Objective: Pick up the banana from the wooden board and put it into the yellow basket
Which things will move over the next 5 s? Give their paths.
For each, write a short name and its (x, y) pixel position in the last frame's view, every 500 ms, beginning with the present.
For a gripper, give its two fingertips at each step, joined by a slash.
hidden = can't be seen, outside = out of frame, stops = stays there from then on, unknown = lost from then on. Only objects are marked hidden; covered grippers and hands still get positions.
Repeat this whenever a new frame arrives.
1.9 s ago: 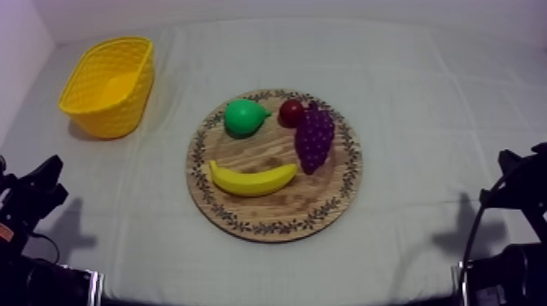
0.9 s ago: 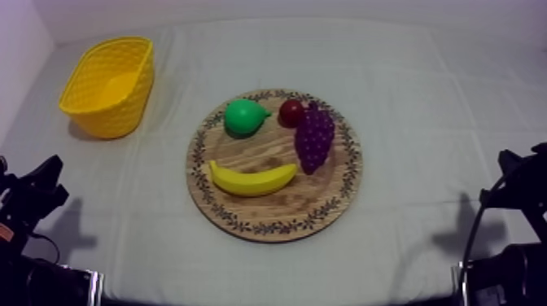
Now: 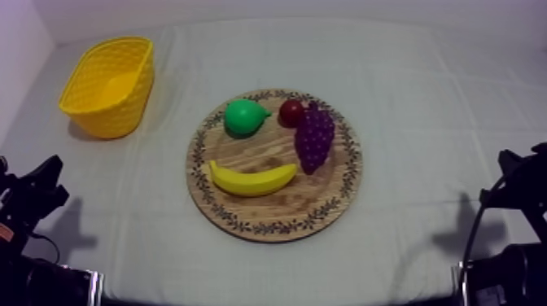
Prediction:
yellow toy banana: (253, 180) (253, 180) (253, 180) (253, 180) (253, 180) (253, 180) (253, 180) (253, 180) (253, 180) (253, 180) (243, 172)
robot's left gripper: (60, 161)/(60, 161) (54, 149)/(54, 149) (56, 82)/(56, 82) (123, 36)/(124, 37) (211, 86)/(213, 89) (223, 146)/(226, 155) (206, 123)/(230, 160) (218, 132)/(241, 171) (242, 159)/(257, 197) (246, 167)/(258, 201) (246, 166)/(256, 186)

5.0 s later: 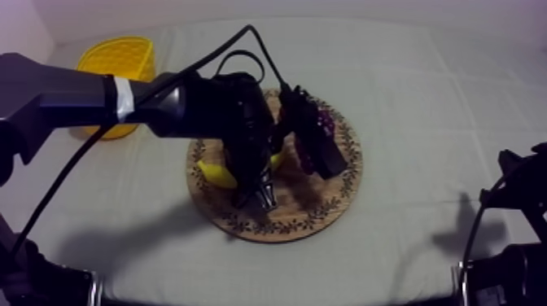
yellow toy banana: (243, 172) (234, 135) (188, 50) (113, 25) (97, 58) (103, 86) (110, 98) hidden hidden hidden hidden
robot's left gripper: (246, 166)/(256, 186) (244, 155)/(255, 173) (193, 44)/(208, 60) (114, 9)/(129, 17) (105, 55)/(120, 59) (113, 79)/(128, 82) (115, 81)/(133, 85) (114, 74)/(121, 76) (94, 78)/(94, 78) (73, 140)/(73, 140) (58, 163)/(58, 163)

